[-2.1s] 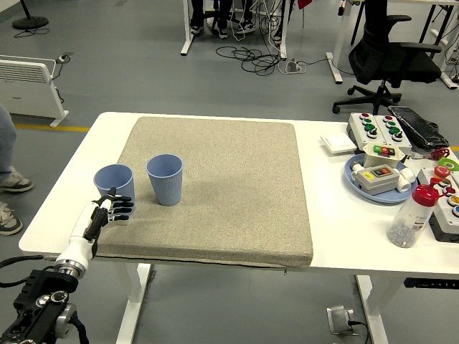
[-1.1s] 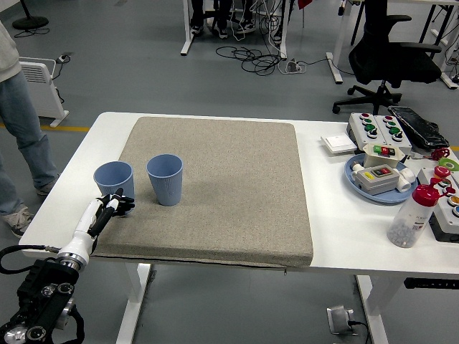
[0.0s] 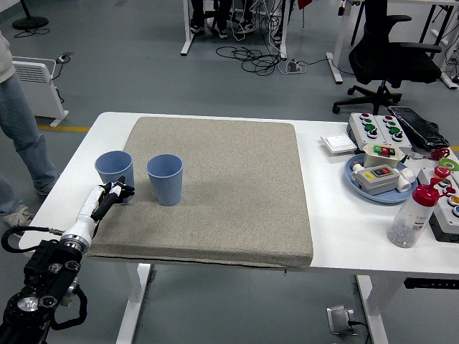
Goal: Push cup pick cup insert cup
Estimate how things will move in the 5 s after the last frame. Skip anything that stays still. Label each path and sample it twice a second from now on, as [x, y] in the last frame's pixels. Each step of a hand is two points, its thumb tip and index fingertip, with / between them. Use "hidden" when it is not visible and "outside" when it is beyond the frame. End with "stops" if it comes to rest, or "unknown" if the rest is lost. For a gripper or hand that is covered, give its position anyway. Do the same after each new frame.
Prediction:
blue ribbed cup: [166, 179] [166, 179] [166, 179] [166, 179] [166, 179] [166, 179] [166, 179] [166, 179] [165, 180] [163, 184] [157, 193]
white height-adjustable table: [269, 190] [269, 190] [269, 190] [269, 190] [269, 190] [269, 190] [269, 190] [269, 190] [269, 191] [269, 195] [270, 204]
white and black robot hand: [123, 178]/[133, 189] [121, 171]/[132, 181] [125, 167]/[136, 178] [129, 163]/[139, 174] [136, 147]/[146, 158] [169, 140]/[167, 132] [191, 166]/[181, 133] [187, 180]/[181, 140] [185, 186]/[182, 152] [180, 186]/[179, 156] [175, 201]/[179, 168]
human hand on the left: outside outside outside outside outside [123, 106]/[116, 110] [190, 115]/[189, 121] [207, 118]/[216, 125] [205, 118]/[215, 126] [206, 120]/[216, 128] [205, 127]/[215, 134]
human hand on the right: outside outside outside outside outside outside [277, 89]/[276, 95] [339, 121]/[327, 128] [345, 121]/[332, 129] [346, 123]/[334, 131] [350, 130]/[337, 137]

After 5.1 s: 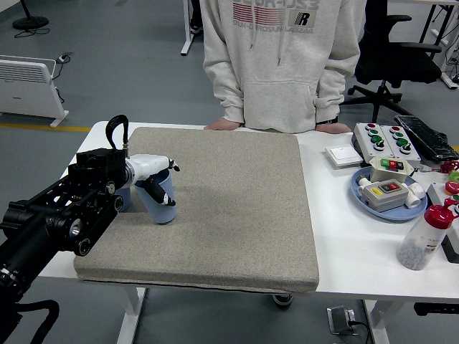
blue ribbed cup: [156, 195] [158, 196] [153, 194] [159, 198] [157, 198] [158, 199] [158, 198] [158, 199] [163, 195] [151, 154] [117, 117]
white and black robot hand: [174, 204]/[179, 170] [176, 197]/[182, 162] [167, 199]/[170, 163] [176, 202]/[177, 165] [171, 199]/[171, 161] [173, 202]/[170, 165] [167, 206]/[166, 171] [167, 206]/[166, 172] [172, 203]/[170, 168] [161, 162]/[157, 124] [129, 124]/[119, 86]
human hand on the left: [205, 128]/[215, 135] [205, 128]/[215, 134] [206, 128]/[216, 133] [206, 128]/[216, 133] [206, 128]/[216, 133] [206, 128]/[216, 133] [206, 128]/[216, 133] [206, 128]/[216, 133] [221, 116]/[222, 122] [219, 106]/[217, 112] outside
human hand on the right: [351, 131]/[338, 138] [350, 131]/[338, 138] [350, 131]/[339, 138] [350, 131]/[339, 138] [351, 131]/[339, 138] [351, 131]/[339, 138] [351, 131]/[339, 138] [351, 131]/[339, 138] [351, 131]/[339, 138] [311, 122]/[309, 128] [243, 111]/[246, 116]

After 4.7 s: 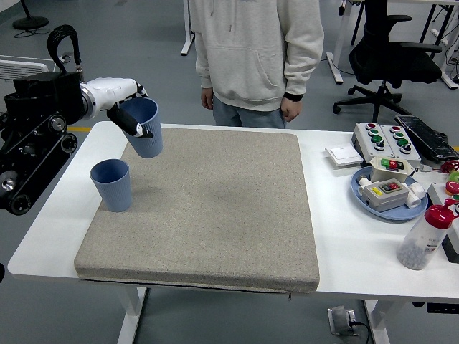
blue ribbed cup: [141, 127] [100, 110] [99, 129] [99, 137] [97, 142] [97, 147] [100, 152] [103, 158] [110, 179] stops
white and black robot hand: [151, 135]/[147, 97] [113, 116]/[100, 79] [112, 134]/[100, 98] [112, 143]/[101, 107] [110, 148]/[99, 113] [111, 152]/[100, 117] [114, 156]/[103, 122] [117, 162]/[106, 128] [122, 165]/[109, 132] [139, 164]/[125, 130] [96, 70]/[101, 65]
human hand on the right: [285, 116]/[288, 121] [214, 107]/[218, 112] outside outside outside outside outside outside outside outside outside

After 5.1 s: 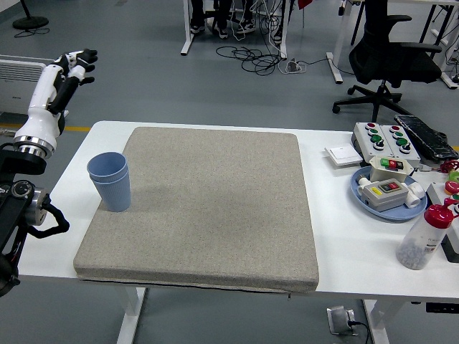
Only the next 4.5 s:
white and black robot hand: [87, 52]/[96, 52] [33, 108]/[57, 105] [37, 177]/[58, 168] [54, 196]/[74, 188] [54, 204]/[72, 196] [42, 213]/[60, 206] [46, 211]/[65, 204] stops

